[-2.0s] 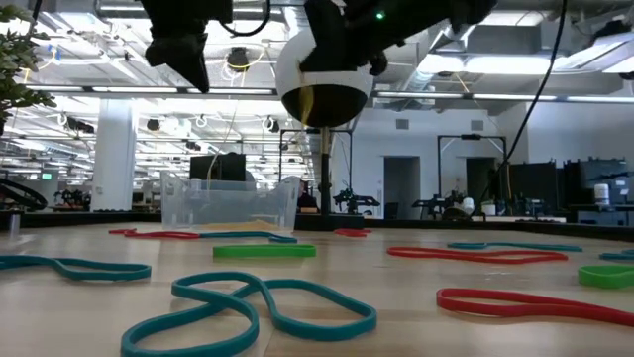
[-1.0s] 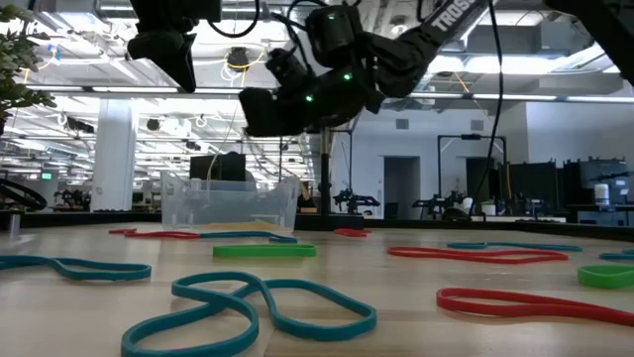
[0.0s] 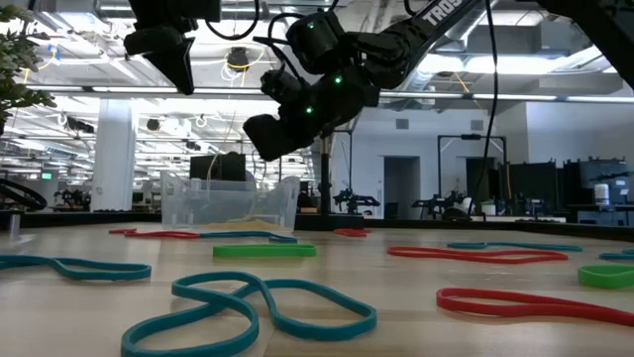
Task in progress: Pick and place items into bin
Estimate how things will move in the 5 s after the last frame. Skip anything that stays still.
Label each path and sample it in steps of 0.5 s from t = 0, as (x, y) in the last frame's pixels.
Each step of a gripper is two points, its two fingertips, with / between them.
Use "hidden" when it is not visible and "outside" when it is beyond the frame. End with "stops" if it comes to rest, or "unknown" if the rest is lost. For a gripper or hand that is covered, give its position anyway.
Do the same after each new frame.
yellow rubber band: (258, 195) (265, 199) (262, 202) (256, 219) stops
red rubber band: (352, 233) (352, 233) (352, 233) (352, 233) (352, 233) (352, 233) (352, 233) (352, 233) (352, 233) (345, 212) (304, 130)
robot's right gripper: (262, 156)/(262, 156) (270, 169)/(270, 169) (266, 172)/(266, 172) (263, 174)/(270, 171) (279, 143)/(284, 139) (359, 200)/(355, 195) (368, 229)/(364, 224) (360, 231)/(355, 228) (356, 238)/(354, 237) (347, 234)/(347, 234) (287, 67)/(287, 67)

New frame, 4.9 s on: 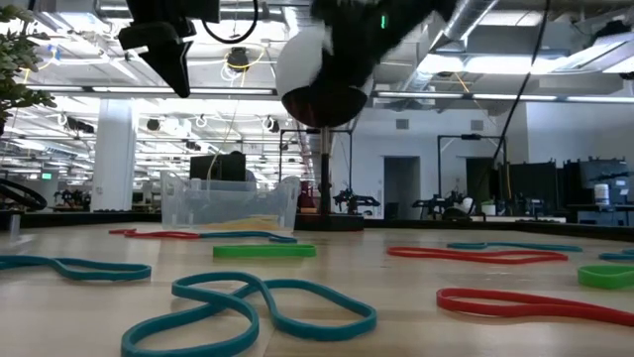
red rubber band: (318, 129) (249, 132) (217, 153) (209, 184) (202, 217) (201, 223) stops
robot's left gripper: (187, 96)/(185, 98) (172, 88)/(170, 91) (148, 55)/(148, 56) (144, 54)/(145, 55) (136, 60)/(135, 58) (119, 120)/(115, 119) (138, 115)/(135, 112) (126, 148)/(121, 145) (123, 190)/(117, 188) (168, 200)/(163, 198) (172, 225)/(168, 225)
robot's right gripper: (299, 103)/(299, 103) (245, 67)/(245, 67) (206, 128)/(206, 128) (203, 144)/(204, 144) (194, 143)/(203, 143) (232, 75)/(237, 78) outside (396, 17)/(392, 27) (373, 62)/(370, 73) stops

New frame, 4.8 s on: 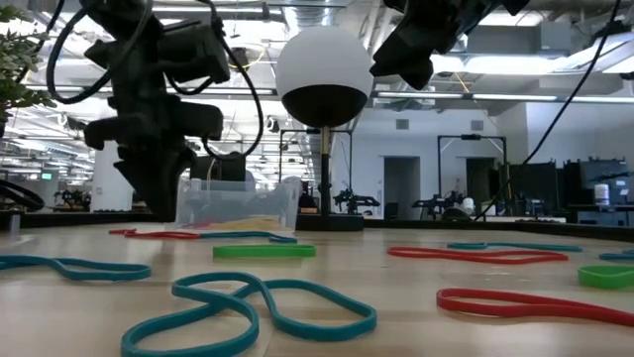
red rubber band: (156, 234) (156, 234) (156, 234) (158, 231) (160, 229) (158, 231) (160, 225) (176, 204) (214, 179) (226, 178) (221, 192)
robot's left gripper: (171, 222)/(167, 222) (162, 224)/(159, 225) (165, 191)/(163, 189) (150, 227)/(147, 228) (165, 233)/(162, 235) (159, 233)/(157, 235) (151, 239)/(150, 240) (206, 157)/(206, 157) (230, 109)/(230, 109) (229, 163)/(229, 163) (218, 168)/(218, 168)

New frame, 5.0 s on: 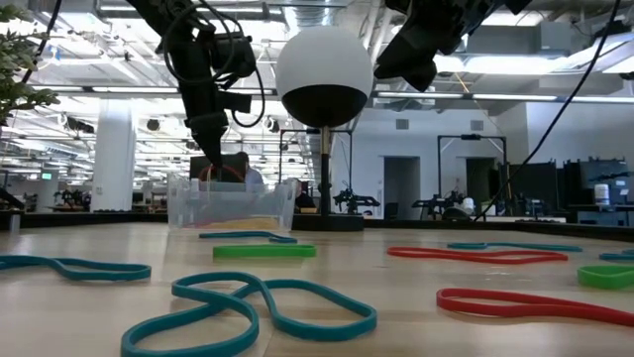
red rubber band: (221, 192) (217, 191) (221, 193) (216, 222) stops
robot's left gripper: (218, 168)/(218, 168) (213, 167)/(213, 167) (219, 168)/(219, 168) (215, 169)/(215, 169) (221, 168)/(222, 168) (279, 125)/(279, 125) (276, 79)/(273, 77) (242, 85)/(238, 83) (213, 107)/(211, 107) (208, 82)/(203, 81) (218, 114)/(215, 112)
robot's right gripper: (379, 64)/(375, 75) (379, 64)/(375, 75) (379, 64)/(375, 75) (379, 64)/(375, 75) (377, 62)/(373, 73) (373, 57)/(370, 69) (367, 48)/(364, 60) (372, 129)/(370, 140) (458, 182)/(451, 188) (462, 236)/(453, 236) (461, 255)/(452, 252)

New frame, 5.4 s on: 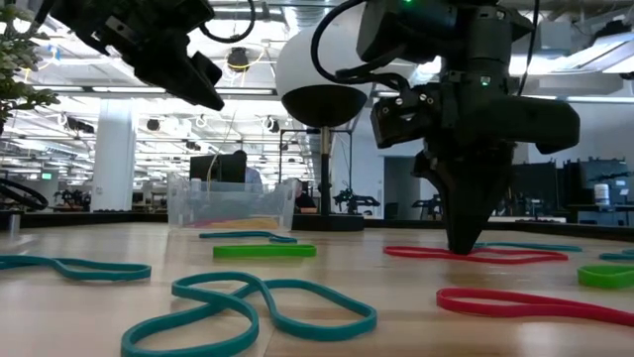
red rubber band: (475, 255) (345, 159) (236, 139) (220, 162) (213, 198) (211, 217) stops
robot's left gripper: (222, 105)/(218, 103) (225, 111)/(222, 109) (152, 130)/(144, 127) (137, 136)/(129, 134) (119, 134)/(110, 131) (129, 135)/(120, 133) (142, 136)/(135, 134) (160, 122)/(153, 120) (171, 109)/(163, 108) (184, 96)/(177, 93) (192, 84)/(186, 81)
robot's right gripper: (460, 260)/(460, 260) (342, 109)/(342, 109) (250, 85)/(250, 85) (217, 108)/(217, 108) (212, 158)/(212, 158) (198, 161)/(203, 161) (224, 112)/(228, 114) (397, 63)/(394, 72) (525, 78)/(513, 95) (571, 90)/(552, 114) (579, 167)/(572, 176)

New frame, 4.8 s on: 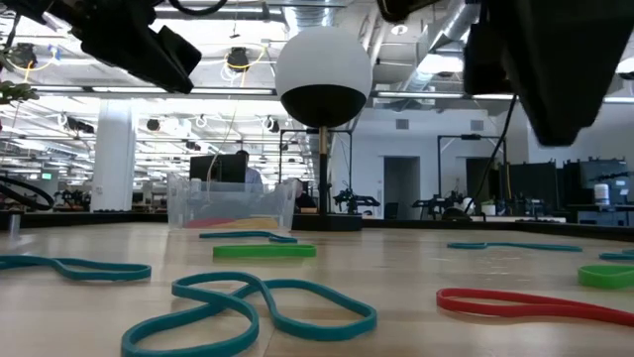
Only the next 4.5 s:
red rubber band: (545, 306) (545, 306) (545, 306) (461, 214) (349, 155) (244, 160) (211, 185) (201, 191) (205, 214) (206, 220)
robot's left gripper: (191, 86)/(185, 83) (192, 84)/(186, 81) (193, 90)/(187, 87) (203, 85)/(198, 82) (202, 57)/(198, 54) (194, 36)/(194, 35) (181, 23)/(180, 21) (179, 29)/(177, 27) (178, 32)/(176, 30) (177, 35)/(175, 33)
robot's right gripper: (576, 127)/(564, 142) outside outside (524, 269)/(523, 269) (342, 104)/(342, 104) (228, 100)/(228, 100) (199, 157)/(199, 157) (195, 163)/(198, 163) (186, 154)/(193, 154) (236, 155)/(238, 154)

